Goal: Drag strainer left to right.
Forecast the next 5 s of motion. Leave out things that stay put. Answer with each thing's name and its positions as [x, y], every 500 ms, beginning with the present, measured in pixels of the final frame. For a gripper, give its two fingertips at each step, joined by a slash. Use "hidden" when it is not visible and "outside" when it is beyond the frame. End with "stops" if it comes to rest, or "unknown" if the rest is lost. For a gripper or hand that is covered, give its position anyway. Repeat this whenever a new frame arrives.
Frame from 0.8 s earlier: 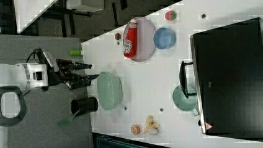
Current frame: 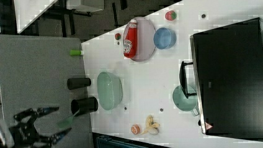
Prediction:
green oval strainer: [110, 91] [110, 91] [110, 91] [110, 91] [110, 91] [113, 91] [115, 91] [120, 91] [127, 90] [136, 88] [147, 87]
black robot gripper: [59, 108]/[71, 129] [73, 102]/[83, 119] [86, 96]/[94, 109] [96, 93]/[101, 102] [106, 90]/[108, 95] [111, 89]/[112, 92] [114, 89]/[115, 92] [119, 89]/[120, 92] [127, 88]/[127, 92] [136, 87]/[137, 91] [146, 86]/[147, 89]

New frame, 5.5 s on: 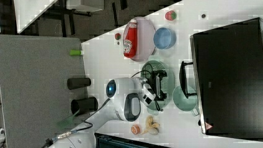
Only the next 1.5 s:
black robot gripper: [157, 85]/[158, 88] [138, 85]/[141, 94] [118, 85]/[123, 100] [101, 85]/[107, 105]

